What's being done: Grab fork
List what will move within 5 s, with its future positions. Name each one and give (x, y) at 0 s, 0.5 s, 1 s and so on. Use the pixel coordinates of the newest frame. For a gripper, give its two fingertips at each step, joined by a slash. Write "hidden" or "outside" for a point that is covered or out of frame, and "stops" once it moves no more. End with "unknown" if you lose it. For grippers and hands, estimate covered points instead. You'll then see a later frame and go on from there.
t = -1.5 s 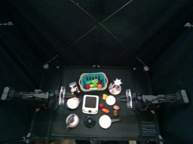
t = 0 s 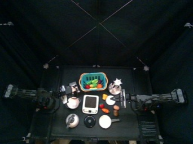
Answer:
robot's left gripper: (74, 96)/(74, 96) (73, 97)/(73, 98) (71, 97)/(73, 101) (71, 95)/(73, 100) (72, 94)/(74, 100) (73, 93)/(74, 98) (73, 94)/(75, 99) (72, 94)/(74, 98) (73, 92)/(75, 97) stops

